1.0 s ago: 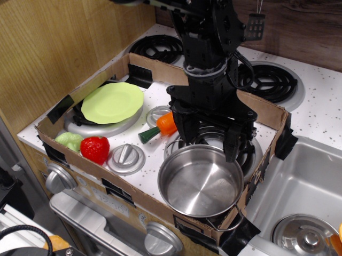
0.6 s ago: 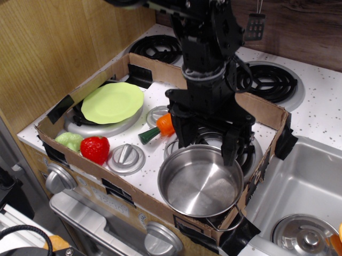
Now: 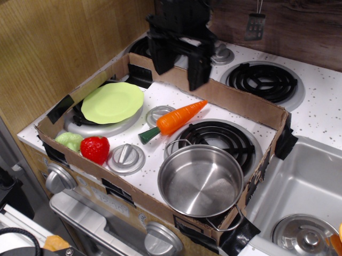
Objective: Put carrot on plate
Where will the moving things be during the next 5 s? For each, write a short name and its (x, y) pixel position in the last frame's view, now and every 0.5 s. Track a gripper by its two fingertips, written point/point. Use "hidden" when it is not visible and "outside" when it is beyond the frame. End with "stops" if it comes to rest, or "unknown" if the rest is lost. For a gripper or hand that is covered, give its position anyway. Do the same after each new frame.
orange toy carrot: (174, 121) (174, 121) (174, 121) (173, 121) (173, 121) (171, 123) (172, 126) (170, 97) (128, 65) (116, 74) (117, 89)
black robot gripper: (162, 73)/(196, 89) (149, 78)/(177, 92) (150, 96)/(178, 111) (159, 108)/(187, 123) (164, 116)/(191, 130) (161, 122)/(187, 136) (161, 127)/(183, 139) (159, 98)/(180, 109) (118, 68)/(138, 79) (105, 76)/(125, 87) (106, 89)/(127, 100)

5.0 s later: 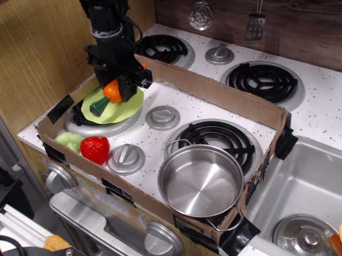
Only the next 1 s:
orange toy carrot: (117, 89) (121, 99) (120, 100)
black robot gripper: (106, 89)/(127, 100) (107, 98)/(130, 109) (95, 94)/(125, 108)

